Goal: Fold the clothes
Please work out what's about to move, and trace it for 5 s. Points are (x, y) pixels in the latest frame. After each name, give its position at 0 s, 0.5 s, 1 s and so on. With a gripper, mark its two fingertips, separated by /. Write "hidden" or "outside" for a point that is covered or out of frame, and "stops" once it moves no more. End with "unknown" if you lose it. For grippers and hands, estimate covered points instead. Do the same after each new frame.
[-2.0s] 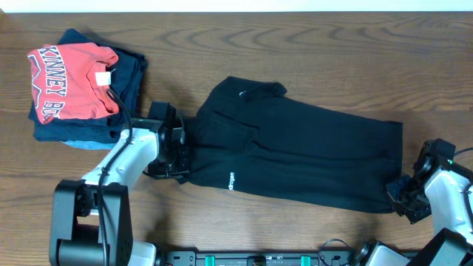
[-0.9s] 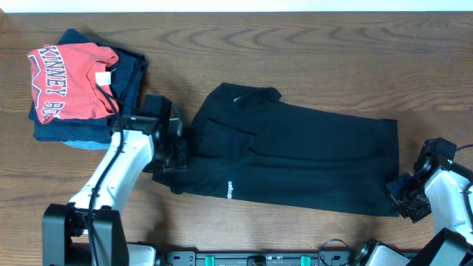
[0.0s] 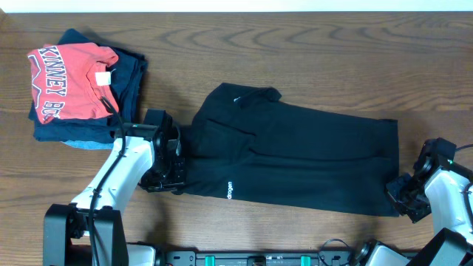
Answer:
robot's left gripper: (176, 188)/(176, 188) (181, 155)/(191, 154) (184, 154)/(200, 154) (191, 128)/(209, 128) (218, 84)/(237, 88) (224, 95)/(244, 96) (240, 101)/(241, 101) (241, 84)/(242, 84) (237, 95)/(238, 95) (226, 104)/(226, 104) (221, 101)/(222, 101)
robot's right gripper: (397, 208)/(397, 208) (405, 170)/(412, 179) (395, 158)/(404, 169) (386, 127)/(398, 141) (380, 114)/(393, 130) (380, 123)/(395, 139) (386, 119)/(402, 135) (396, 111)/(413, 126) (387, 114)/(399, 125) (386, 121)/(386, 121) (400, 112)/(400, 112)

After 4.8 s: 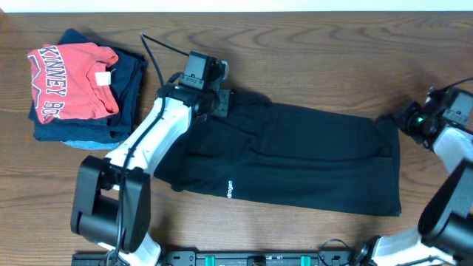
black shirt with white lettering: (282, 154) (281, 158) (277, 167) (278, 170) (279, 169) (279, 169) (279, 169) (269, 164) (251, 158) stops
robot's left gripper: (224, 101)/(224, 101) (215, 118)/(215, 118) (200, 141)/(201, 141) (186, 166)/(200, 167) (187, 160)/(204, 162) (194, 163)/(209, 165) (207, 145)/(210, 145) (204, 143)/(205, 144) (177, 130)/(179, 130) (174, 134)/(186, 133) (170, 131)/(184, 130)
robot's right gripper: (396, 113)/(396, 113) (396, 128)/(396, 128) (409, 152)/(409, 152) (408, 154)/(418, 167) (396, 157)/(413, 178) (383, 172)/(395, 185) (382, 162)/(394, 177) (390, 151)/(408, 170) (354, 157)/(371, 167) (346, 161)/(356, 167) (341, 162)/(353, 170)

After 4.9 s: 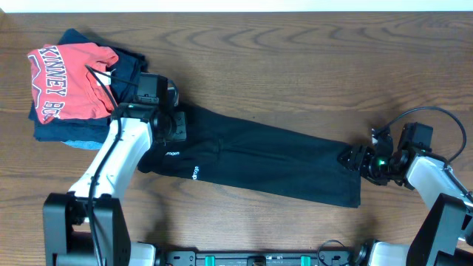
black shirt with white lettering: (246, 158) (255, 157) (265, 157) (262, 155) (255, 153) (244, 153) (234, 152) stops
robot's left gripper: (171, 131)/(185, 130) (170, 132)/(184, 131) (170, 133)/(184, 131) (170, 135)/(184, 134) (164, 125)/(180, 124) stops
robot's right gripper: (339, 161)/(354, 170) (350, 173)/(350, 173) (383, 164)/(383, 164) (384, 155)/(384, 155) (331, 142)/(331, 142) (283, 144)/(283, 144) (269, 145)/(269, 145) (254, 138)/(269, 140) (279, 148)/(301, 149) (260, 155)/(260, 155) (266, 153)/(275, 151)

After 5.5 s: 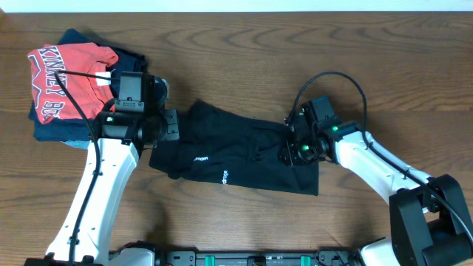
black shirt with white lettering: (234, 152) (234, 152) (234, 152) (234, 152) (232, 150) (231, 148) (236, 148) (247, 147) (253, 147) stops
robot's left gripper: (163, 125)/(179, 123) (163, 125)/(179, 123) (163, 124)/(179, 123) (163, 123)/(179, 122) (163, 125)/(179, 124) (161, 128)/(181, 127) (159, 137)/(184, 135) (160, 140)/(190, 138) (170, 145)/(202, 142) (185, 151)/(213, 149) (162, 155)/(189, 145)
robot's right gripper: (278, 158)/(286, 157) (253, 177)/(261, 173) (256, 142)/(268, 139) (250, 139)/(270, 134) (257, 132)/(257, 132) (243, 128)/(263, 123) (288, 142)/(288, 142) (306, 155)/(306, 155) (320, 153)/(320, 153) stops

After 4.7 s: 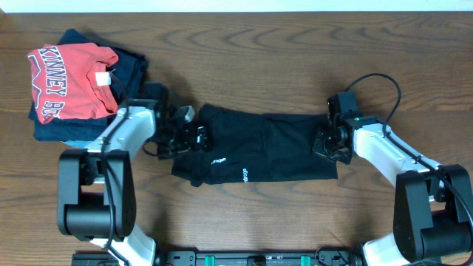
black shirt with white lettering: (256, 147) (255, 147) (261, 147) (263, 147) (262, 150) (238, 151) (238, 153) (246, 155) stops
robot's left gripper: (182, 154)/(210, 150) (164, 152)/(190, 145) (191, 154)/(210, 150) (207, 154)/(224, 149) (209, 162)/(210, 162) (183, 143)/(184, 143) (218, 146)/(219, 146) (237, 149)/(252, 151) (223, 152)/(248, 155) (210, 152)/(232, 153) (207, 156)/(233, 159)
robot's right gripper: (319, 152)/(320, 153) (319, 152)/(320, 153) (319, 152)/(320, 153) (319, 152)/(320, 153) (320, 154)/(320, 154) (324, 159)/(326, 159) (314, 151)/(316, 151) (314, 150)/(316, 151) (307, 149)/(313, 150) (276, 154)/(282, 152) (300, 152)/(300, 152)

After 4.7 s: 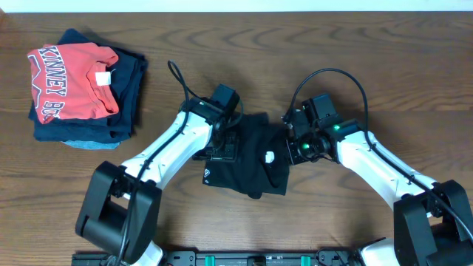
robot's left gripper: (209, 156)/(231, 158) (207, 156)/(234, 158) (207, 156)/(234, 158) (206, 156)/(234, 159) (206, 156)/(234, 159) (206, 156)/(234, 159) (203, 164)/(219, 166) (196, 163)/(222, 166) (197, 163)/(222, 166) (199, 170)/(218, 172) (195, 178)/(206, 179)
robot's right gripper: (283, 154)/(283, 154) (291, 152)/(301, 152) (270, 154)/(283, 150) (267, 160)/(284, 154) (269, 163)/(286, 159) (280, 161)/(293, 160) (275, 146)/(275, 146) (279, 159)/(294, 157) (273, 153)/(276, 152) (265, 175)/(265, 175) (268, 174)/(269, 174)

